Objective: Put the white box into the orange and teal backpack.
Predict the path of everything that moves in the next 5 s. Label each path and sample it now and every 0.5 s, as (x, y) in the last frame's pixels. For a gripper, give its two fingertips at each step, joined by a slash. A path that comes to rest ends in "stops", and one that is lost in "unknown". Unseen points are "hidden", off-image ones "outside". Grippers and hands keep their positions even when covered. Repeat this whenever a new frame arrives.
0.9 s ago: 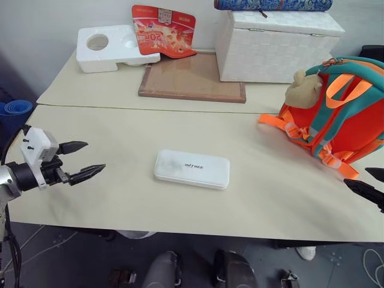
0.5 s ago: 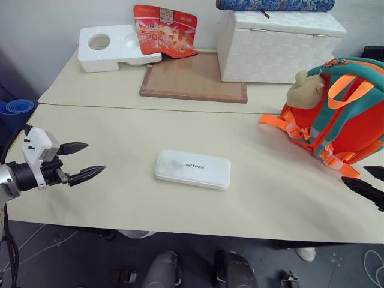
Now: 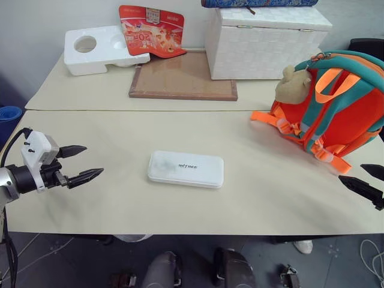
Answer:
white rectangular box: (186, 169) (191, 169) (195, 169) (199, 169) (200, 168) (200, 167) (205, 164) (192, 132) (185, 100) (173, 85) (187, 97)
orange and teal backpack: (330, 106) (330, 106) (330, 106) (330, 106) (332, 107) (335, 109) (336, 109) (331, 107) (331, 104) (305, 118) (289, 132)
beige plush zipper charm: (293, 86) (293, 86) (293, 86) (293, 86) (296, 88) (299, 89) (300, 89) (294, 88) (293, 82) (258, 106) (254, 133)
left gripper: (104, 169)/(87, 148) (124, 169)/(112, 154) (144, 169)/(138, 161) (154, 167)/(151, 163) (170, 164)/(166, 165) (185, 161)/(181, 167) (185, 163)/(182, 166) (167, 138)/(165, 141) (158, 114)/(155, 118) (147, 101)/(146, 105) (159, 109)/(157, 113)
right gripper: (338, 176)/(360, 165) (302, 175)/(317, 167) (266, 174)/(274, 169) (238, 173)/(240, 172) (238, 172)/(239, 170) (237, 170)/(239, 169) (256, 168)/(259, 163) (306, 135)/(326, 129) (298, 109)/(319, 110) (271, 131)/(291, 127) (279, 158)/(292, 152)

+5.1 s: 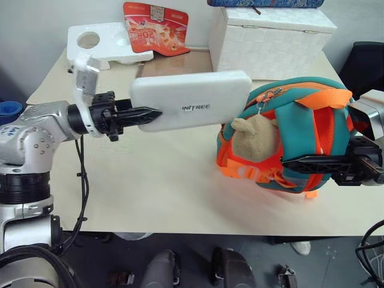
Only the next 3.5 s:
orange and teal backpack: (286, 134) (287, 134) (286, 134) (287, 134) (285, 133) (280, 132) (269, 130) (278, 123)
beige plush zipper charm: (255, 138) (253, 137) (248, 137) (243, 135) (245, 132) (230, 130) (183, 142) (205, 156)
left gripper: (163, 112)/(160, 116) (179, 121)/(176, 114) (187, 132)/(183, 112) (215, 140)/(202, 106) (238, 140)/(230, 119) (234, 138)/(229, 126) (180, 148)/(180, 137) (206, 163)/(203, 148)
right gripper: (282, 163)/(294, 157) (277, 163)/(290, 158) (269, 164)/(282, 158) (260, 162)/(275, 157) (257, 158)/(272, 154) (258, 158)/(272, 155) (266, 162)/(278, 158) (268, 149)/(280, 146)

